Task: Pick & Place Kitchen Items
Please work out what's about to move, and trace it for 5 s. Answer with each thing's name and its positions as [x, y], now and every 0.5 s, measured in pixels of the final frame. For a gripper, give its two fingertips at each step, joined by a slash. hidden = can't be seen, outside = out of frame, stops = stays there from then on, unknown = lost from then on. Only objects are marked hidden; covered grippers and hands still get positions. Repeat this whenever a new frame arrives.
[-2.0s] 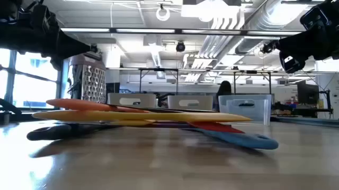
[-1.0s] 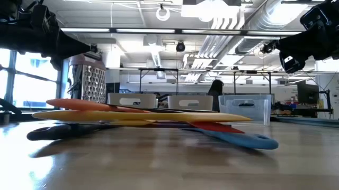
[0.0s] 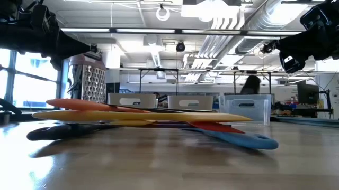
robot's left gripper: [91, 49]/[91, 49] [91, 49]/[91, 49] [91, 39]/[91, 39] [92, 40]/[92, 39] [91, 27]/[87, 11] outside outside outside outside outside [82, 4]/outside
robot's right gripper: [278, 46]/[276, 48] [278, 46]/[276, 48] [268, 28]/[266, 30] [266, 18]/[265, 21] outside/[267, 9] outside outside [208, 7]/[212, 18] [193, 8]/[194, 23] [182, 31]/[185, 44] [167, 59]/[171, 66]

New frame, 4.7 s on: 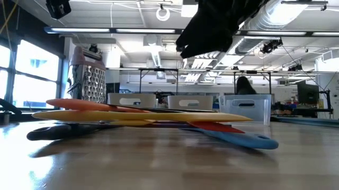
robot's left gripper: outside [81, 3]/outside [78, 5]/outside [76, 6]/outside stops
robot's right gripper: [174, 48]/[179, 58] [167, 63]/[170, 69] [148, 85]/[152, 86] [163, 98]/[164, 95] [156, 95]/[156, 93] [153, 94]/[154, 92] [153, 99]/[152, 94] [155, 103]/[154, 100] [156, 107]/[155, 104] [158, 115]/[157, 111] [161, 117]/[160, 112]

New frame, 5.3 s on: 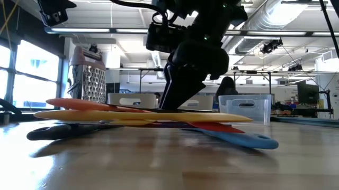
purple knife: [151, 110] [151, 110] [151, 110] [148, 106] [148, 106] [148, 102] [149, 93] [154, 54] [180, 35] [207, 15] [246, 22]
orange knife: [99, 107] [99, 107] [99, 106] [95, 91] [96, 92] [99, 100] [101, 106] stops
red knife: [208, 126] [208, 126] [206, 122] [206, 113] [206, 113] [209, 120] [212, 124] stops
robot's left gripper: [76, 6]/outside [76, 6]/outside [78, 7]/outside [78, 9]/outside [78, 9]/outside [78, 9]/outside [78, 9]/outside [78, 9]/outside [89, 12]/outside [101, 3]/outside [97, 12]/outside
robot's right gripper: [161, 116]/[160, 113] [162, 116]/[160, 114] [162, 119]/[161, 118] [159, 122]/[159, 121] [159, 121]/[159, 120] [159, 117]/[159, 117] [159, 106]/[159, 105] [157, 61]/[158, 61] outside [191, 4]/[192, 5] [245, 27]/[246, 28]

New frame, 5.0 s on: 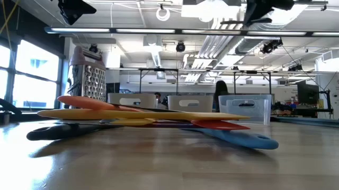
purple knife: [246, 22] [255, 38] [269, 45] [281, 50] [268, 72] [261, 83] [257, 87] [253, 92] [252, 96] [252, 101] [253, 105]
robot's left gripper: [97, 12]/outside [101, 18]/[98, 5] [106, 17]/[103, 9] [115, 9]/[114, 6] [115, 15]/[114, 13] [114, 17]/[113, 15] [114, 18]/[113, 15] [112, 21]/[111, 19] [112, 22]/[111, 20] stops
robot's right gripper: [245, 27]/[246, 28] [255, 48]/[256, 48] [266, 50]/[267, 50] [281, 55]/[283, 55] [270, 80]/[271, 80] [261, 88]/[263, 88] [255, 97]/[257, 97] [249, 98]/[252, 98] [245, 97]/[252, 98] [237, 92]/[245, 95] [230, 73]/[237, 77]

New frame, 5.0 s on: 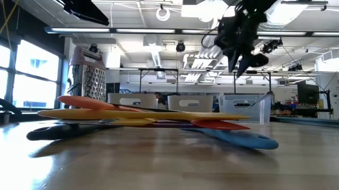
robot's left gripper: [110, 24]/[110, 21] [109, 26]/[108, 22] [108, 26]/[108, 19] [107, 27]/[105, 14] [99, 30]/[97, 11] outside outside outside outside outside outside
robot's right gripper: [230, 73]/[237, 77] [221, 29]/[225, 36] [215, 15]/[215, 21] [213, 12]/[214, 20] outside outside/[197, 2] [171, 18]/[172, 29] [173, 51]/[172, 59] [167, 86]/[166, 89] [165, 105]/[164, 106] [165, 112]/[164, 112]

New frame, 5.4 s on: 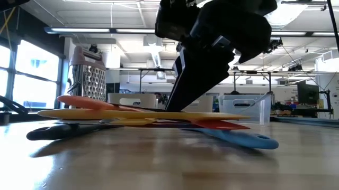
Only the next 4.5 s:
robot's right gripper: [168, 115]/[167, 114] [171, 117]/[170, 116] [174, 119]/[173, 118] [172, 119]/[171, 118] [173, 119]/[171, 118] [172, 119]/[171, 118] [172, 119]/[171, 118] [167, 131]/[166, 130] stops

